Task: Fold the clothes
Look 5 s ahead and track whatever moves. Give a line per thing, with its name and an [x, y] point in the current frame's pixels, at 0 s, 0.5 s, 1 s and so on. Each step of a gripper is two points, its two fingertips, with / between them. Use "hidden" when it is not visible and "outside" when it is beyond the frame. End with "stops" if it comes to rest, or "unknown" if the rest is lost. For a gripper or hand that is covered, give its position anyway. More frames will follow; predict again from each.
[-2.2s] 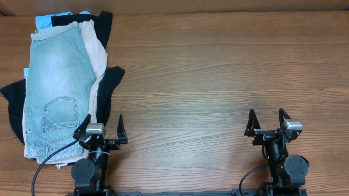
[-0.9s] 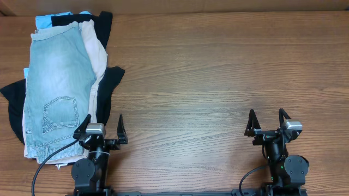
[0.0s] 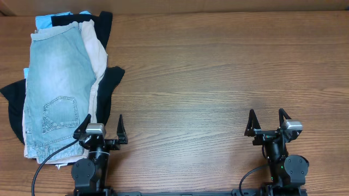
robot's left gripper: [91, 115]/[120, 115] [91, 115]/[120, 115] [92, 115]/[121, 115] [92, 110]/[124, 114] [80, 79]/[114, 83] [81, 46]/[109, 48] [13, 80]/[41, 73] [25, 94]/[40, 89] [28, 91]/[40, 87] [35, 90]/[37, 89] [28, 92]/[41, 89]
robot's right gripper: [251, 111]/[278, 110] [251, 111]/[278, 110] [251, 111]/[278, 109] [249, 111]/[278, 103] [250, 94]/[279, 86] [221, 59]/[238, 51] [212, 69]/[223, 64] [213, 69]/[225, 66] [213, 70]/[225, 67] [214, 71]/[226, 70] [214, 71]/[226, 70]

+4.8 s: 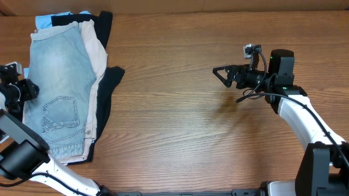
light blue denim shorts: [59, 91] [59, 91] [59, 91] [75, 68] [164, 69] [183, 69] [183, 69] [183, 69] [183, 69] [185, 66] [185, 65]
robot's left gripper: [31, 92]/[39, 89] [29, 92]/[40, 89] [37, 90]/[37, 90] [109, 48]/[109, 48] [236, 60]/[247, 70] [191, 53]/[213, 60] [143, 70]/[169, 74] [129, 107]/[152, 107] [127, 104]/[151, 104] [131, 99]/[152, 99] [137, 94]/[152, 94]
robot's right gripper: [214, 71]/[226, 70] [214, 71]/[226, 70] [216, 70]/[226, 69] [254, 65]/[265, 70] [273, 68]/[287, 76] [275, 71]/[290, 80] [232, 88]/[250, 96] [226, 97]/[241, 104] [228, 97]/[240, 104] [218, 103]/[232, 108] [219, 105]/[229, 108]

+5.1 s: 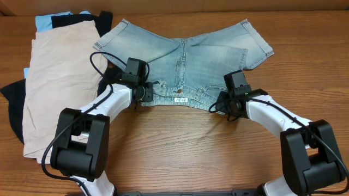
light blue denim shorts: [185, 65] [191, 59] [201, 48] [210, 84] [207, 94] [209, 94] [212, 94] [214, 94] [203, 96] [193, 98] [191, 95]
robot's left gripper: [141, 94]/[149, 94] [147, 79]/[148, 79] [130, 20]/[132, 20] [119, 34]/[121, 35] [122, 60]/[124, 61] [140, 38]/[142, 38] [131, 20]/[133, 21] [111, 66]/[113, 67] [126, 79]/[128, 79] [148, 47]/[149, 47] [148, 20]/[173, 20]
robot's right gripper: [221, 105]/[227, 107] [230, 97]/[230, 97] [272, 51]/[273, 51] [302, 88]/[303, 88] [291, 96]/[292, 96] [256, 47]/[257, 47] [275, 49]/[276, 50] [311, 108]/[312, 107] [280, 101]/[281, 101] [251, 59]/[251, 59] [231, 25]/[253, 33]

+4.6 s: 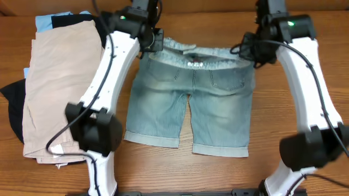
light blue denim shorts: [191, 98] [191, 94] [191, 89] [191, 86] [191, 86] [212, 88] [232, 89] [240, 89] [238, 90] [225, 94] [210, 97]
robot's left gripper: [151, 43]/[152, 43] [148, 18]/[173, 18] [142, 27]/[169, 31] [120, 25]/[148, 27] [116, 26]/[144, 28] [118, 28]/[146, 30] [147, 20]/[173, 27] [191, 45]/[204, 62] [173, 54]/[191, 68] [138, 80]/[160, 86] [137, 66]/[160, 71]
robot's right gripper: [248, 55]/[248, 55] [230, 25]/[254, 33] [207, 64]/[231, 69] [181, 88]/[203, 85] [187, 98]/[209, 95] [216, 93]/[239, 96] [250, 85]/[272, 93] [262, 54]/[288, 64] [259, 56]/[285, 66] [239, 70]/[264, 79] [200, 100]/[224, 105]

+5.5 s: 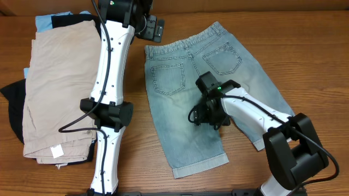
light blue denim shorts: [210, 97] [210, 97] [228, 94] [245, 91] [234, 91] [219, 88] [206, 85] [207, 85] [207, 85] [215, 84] [221, 83]
robot's left gripper: [130, 30]/[158, 35] [129, 29]/[157, 35] [132, 26]/[159, 33] [184, 44]/[197, 61] [190, 52]/[204, 69] [145, 69]/[167, 75] [137, 68]/[159, 72] [133, 49]/[157, 53] [123, 27]/[151, 33] [123, 28]/[151, 33] [121, 25]/[149, 32]
robot's right gripper: [198, 124]/[217, 124] [214, 125]/[216, 125] [259, 112]/[260, 114] [270, 88]/[289, 104] [262, 81]/[284, 97] [243, 80]/[266, 92] [232, 86]/[254, 97] [221, 97]/[245, 106] [202, 117]/[225, 123] [218, 106]/[238, 119] [243, 104]/[264, 119]

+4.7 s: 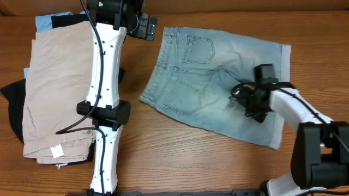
light blue denim shorts: [221, 83] [221, 83] [221, 83] [221, 83] [221, 83] [221, 83] [221, 83] [221, 83] [219, 84] [212, 84] [207, 83]
robot's left gripper: [123, 27]/[151, 33] [105, 13]/[139, 19] [105, 54]/[139, 54] [127, 95]/[148, 84] [139, 102]/[152, 89] [144, 101]/[156, 91] [139, 107]/[162, 99] [145, 107]/[160, 101] [151, 97]/[152, 97] [134, 90]/[134, 90] [132, 90]/[132, 90]
robot's right gripper: [234, 100]/[253, 115] [264, 84]/[287, 104] [306, 118]/[328, 146] [295, 117]/[319, 145] [275, 113]/[298, 136] [270, 119]/[292, 141] [270, 116]/[291, 139] [270, 116]/[291, 138] [267, 116]/[287, 138] [259, 133]/[267, 146] [242, 147]/[250, 159]

